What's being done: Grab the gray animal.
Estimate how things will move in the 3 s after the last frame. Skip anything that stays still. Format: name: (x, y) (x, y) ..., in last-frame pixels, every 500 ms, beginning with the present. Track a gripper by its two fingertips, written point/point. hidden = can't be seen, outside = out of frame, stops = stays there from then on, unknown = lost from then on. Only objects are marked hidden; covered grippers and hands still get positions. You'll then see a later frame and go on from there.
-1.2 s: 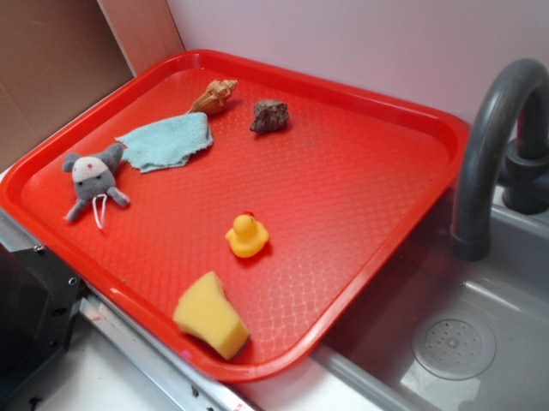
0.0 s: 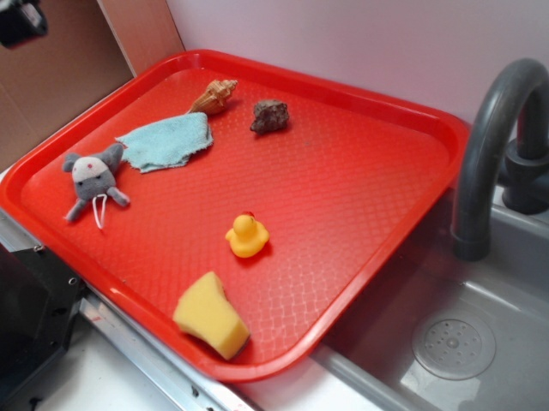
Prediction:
gray plush mouse: (94, 180) (93, 180) (93, 179) (91, 173) (89, 143) (87, 114) (85, 84)
robot's right gripper: outside/(25, 39) (20, 112)/(84, 86) (63, 151)/(121, 127) (84, 179)/(139, 156) (91, 183)/(134, 166) (90, 152)/(123, 140) (93, 67)/(120, 60)

